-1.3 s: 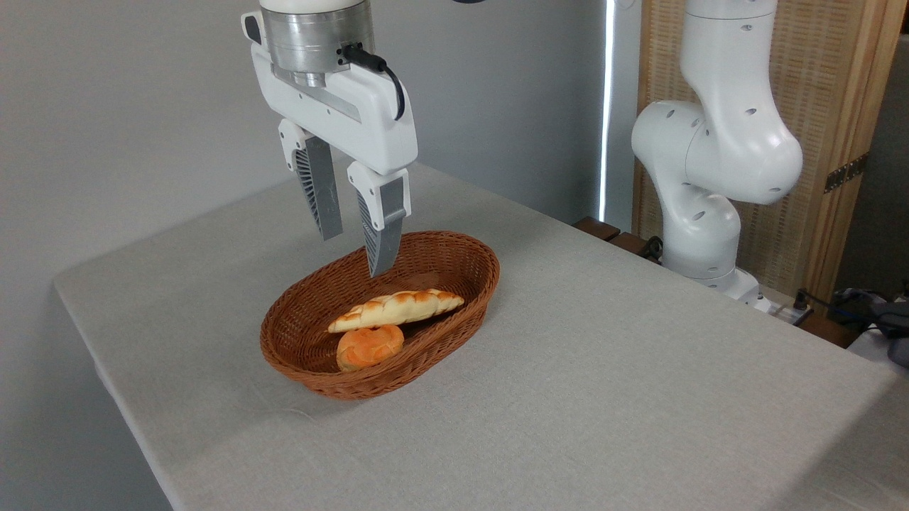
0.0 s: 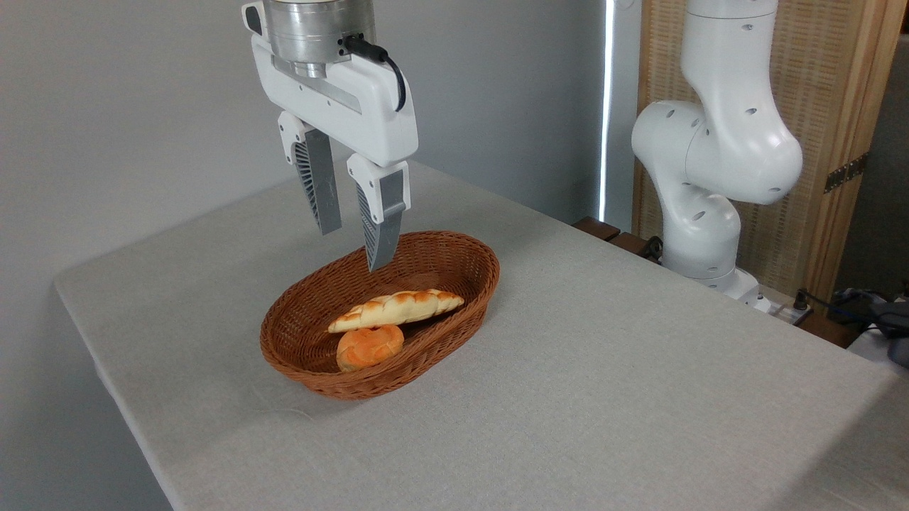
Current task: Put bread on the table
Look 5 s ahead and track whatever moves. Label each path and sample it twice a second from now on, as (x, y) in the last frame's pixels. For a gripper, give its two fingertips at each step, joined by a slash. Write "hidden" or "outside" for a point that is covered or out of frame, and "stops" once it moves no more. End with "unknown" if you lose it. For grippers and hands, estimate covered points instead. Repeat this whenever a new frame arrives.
robot gripper: (375, 270)/(328, 233) (379, 282)/(343, 247) (384, 294)/(358, 261) (387, 309)/(368, 275) (391, 318)/(377, 285) (396, 320)/(383, 290) (396, 323)/(386, 295) (395, 322)/(387, 300) (394, 318)/(388, 303) (392, 314)/(389, 305) (389, 311)/(386, 303)

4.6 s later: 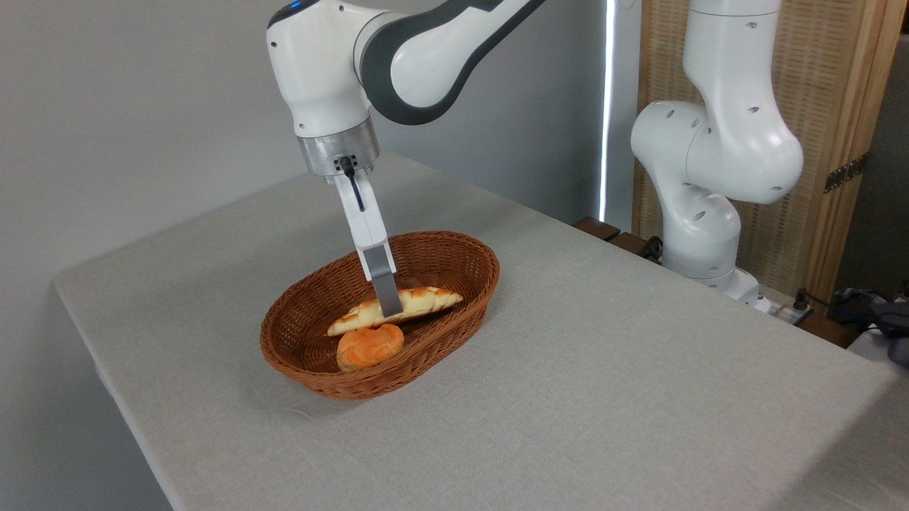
long braided bread loaf: (393, 307) (389, 306) (380, 302) (395, 293) (420, 300) (422, 335) (414, 377) (419, 425) (425, 461) stops
robot gripper: (392, 314)/(389, 305) (388, 310)/(385, 302) (379, 304)/(377, 296) (394, 296)/(391, 287) (420, 304)/(416, 293) (420, 341)/(417, 328) (412, 385)/(410, 371) (415, 406)/(406, 375) (422, 412)/(408, 361) (410, 363)/(374, 322) (387, 309)/(337, 275)

